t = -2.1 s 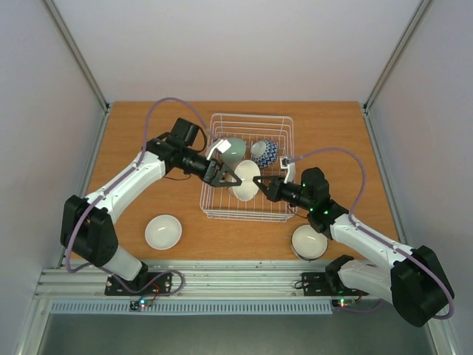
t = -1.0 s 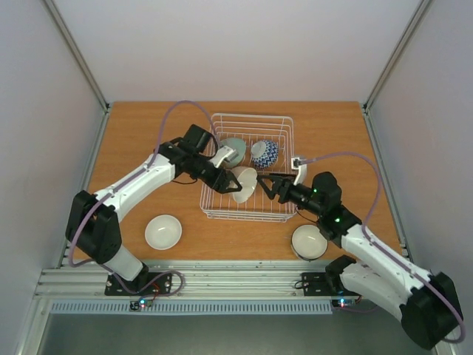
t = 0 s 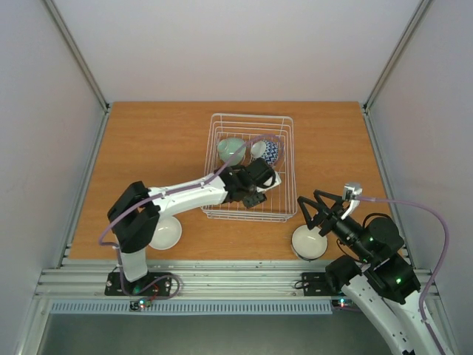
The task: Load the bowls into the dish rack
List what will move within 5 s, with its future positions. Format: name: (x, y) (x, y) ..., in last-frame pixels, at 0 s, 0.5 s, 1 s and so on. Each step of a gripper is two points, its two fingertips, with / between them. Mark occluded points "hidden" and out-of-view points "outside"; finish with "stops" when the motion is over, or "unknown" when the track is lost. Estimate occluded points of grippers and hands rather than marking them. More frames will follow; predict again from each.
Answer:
beige bowl: hidden hidden hidden (271, 182) (271, 182) (271, 184) (271, 186) hidden hidden hidden (271, 195)
robot's left gripper: (251, 177)/(259, 195) (259, 175)/(265, 193) (269, 180)/(274, 199) (267, 178)/(271, 196) (265, 177)/(267, 194) (266, 176)/(267, 196) (264, 179)/(264, 204) (263, 181)/(265, 207) (266, 173)/(268, 200) (267, 165)/(272, 192) (229, 124)/(250, 146)
robot's right gripper: (293, 206)/(313, 188) (294, 207)/(314, 189) (294, 207)/(314, 189) (295, 209)/(315, 191) (295, 209)/(315, 191) (296, 209)/(316, 191) (297, 210)/(316, 192) (297, 210)/(316, 192) (297, 210)/(316, 192) (298, 210)/(318, 194) (300, 205)/(319, 200)

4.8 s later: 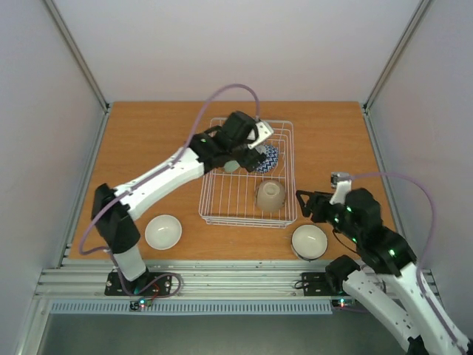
beige bowl: (271, 195) (271, 195) (271, 195) (271, 195) (270, 196) (265, 198) (262, 201) (262, 202) stops
teal and white bowl: (309, 242) (309, 242) (309, 242) (309, 242) (309, 242) (307, 240) (309, 239) (318, 214) (308, 176) (283, 151) (275, 142)
robot's left gripper: (245, 132)/(263, 156) (223, 131)/(244, 152) (226, 135)/(247, 156) (226, 137)/(247, 157) (225, 139)/(246, 159) (225, 140)/(246, 160) (225, 142)/(245, 162) (225, 142)/(246, 162) (228, 144)/(248, 165) (225, 143)/(245, 164) (222, 138)/(243, 158)
robot's right gripper: (294, 199)/(311, 189) (310, 229)/(321, 229) (314, 234)/(323, 236) (316, 234)/(325, 237) (299, 229)/(308, 230) (283, 231)/(290, 230) (289, 232)/(289, 232) (309, 212)/(309, 212) (284, 178)/(284, 177) (283, 138)/(283, 138) (285, 145)/(285, 144)

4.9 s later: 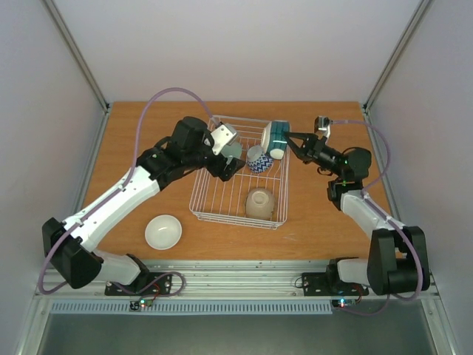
teal and white bowl: (276, 139) (272, 150) (269, 159) (267, 160) (264, 137) (262, 109) (261, 78) (254, 90) (246, 113) (232, 139) (229, 150)
robot's left gripper: (224, 141)/(244, 162) (225, 141)/(243, 150) (241, 147)/(245, 153) (249, 148)/(243, 146) (244, 141)/(235, 144) (245, 142)/(236, 145) (230, 132)/(236, 143) (222, 136)/(234, 148) (219, 135)/(233, 148) (213, 132)/(229, 147) (206, 130)/(225, 146)
robot's right gripper: (283, 137)/(283, 137) (288, 159)/(288, 159) (280, 164)/(280, 164) (277, 166)/(277, 166) (266, 155)/(266, 154) (269, 113)/(269, 113) (272, 72)/(272, 71) (265, 90)/(265, 90) (248, 112)/(248, 111) (229, 143)/(229, 143) (227, 150)/(227, 150)

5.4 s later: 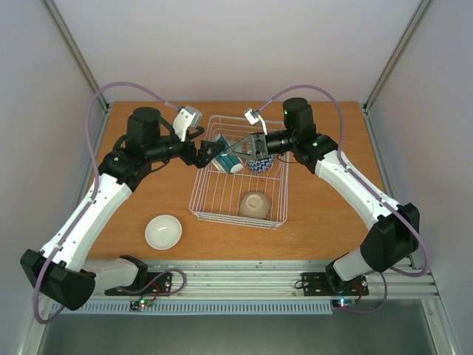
teal and white bowl: (228, 155) (233, 156) (236, 159) hidden (234, 172) (233, 173) (229, 174) (223, 171) (220, 166) (209, 155) (201, 145)
robot's left gripper: (204, 129)/(223, 145) (200, 126)/(221, 142) (192, 121)/(217, 134) (190, 118)/(214, 136) (207, 146)/(224, 166) (214, 157)/(225, 171) (224, 168)/(225, 169) (222, 172)/(223, 173) (217, 157)/(218, 158) (198, 145)/(199, 145) (199, 139)/(200, 139)
robot's right gripper: (227, 154)/(227, 154) (221, 165)/(221, 164) (219, 174)/(220, 173) (215, 195)/(215, 195) (216, 194)/(216, 193) (216, 194)/(216, 193) (213, 195)/(213, 193) (219, 191)/(225, 168) (234, 158)/(248, 139) (243, 136)/(253, 125) (237, 139)/(236, 132)

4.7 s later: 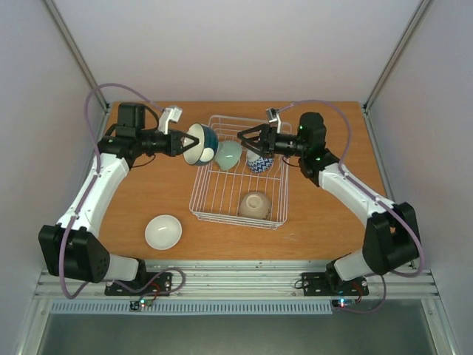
teal and white bowl: (200, 145) (202, 144) (203, 144) (205, 145) (211, 151) (214, 154) (216, 154) (217, 154) (224, 155) (231, 165) hidden
robot's left gripper: (197, 140)/(198, 140) (199, 139)/(200, 140) (200, 140)/(201, 140) (203, 141)/(203, 141) (208, 147)/(209, 147) (210, 150)/(211, 150) (211, 149)/(212, 149) (212, 148)/(213, 149) (210, 151)/(214, 152) (206, 151)/(216, 155) (196, 141)/(209, 148)
robot's right gripper: (238, 144)/(241, 138) (237, 140)/(233, 133) (221, 158)/(219, 148) (214, 163)/(215, 151) (209, 170)/(216, 156) (208, 174)/(218, 159) (211, 172)/(222, 159) (212, 172)/(223, 158) (217, 174)/(229, 160) (222, 178)/(234, 164) (223, 193)/(234, 174)

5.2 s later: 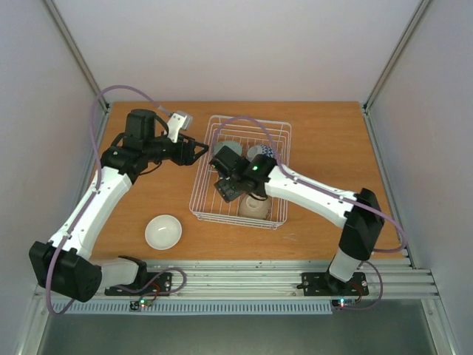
teal and white bowl: hidden hidden hidden hidden (228, 186) (228, 186) (227, 189) (224, 199) (223, 202) (222, 203) hidden
robot's left gripper: (194, 140)/(207, 147) (193, 141)/(206, 148) (188, 139)/(202, 146) (186, 137)/(200, 145) (189, 138)/(203, 147) (189, 139)/(203, 147) (189, 138)/(203, 147) (190, 139)/(204, 147) (190, 133)/(204, 144) (179, 143)/(193, 152) (145, 153)/(164, 157)
robot's right gripper: (225, 194)/(235, 174) (231, 196)/(237, 175) (232, 199)/(235, 178) (230, 203)/(231, 183) (235, 201)/(234, 181) (234, 202)/(234, 182) (231, 205)/(231, 179) (221, 205)/(224, 178) (223, 200)/(230, 171) (200, 219)/(206, 196) (176, 223)/(181, 202)

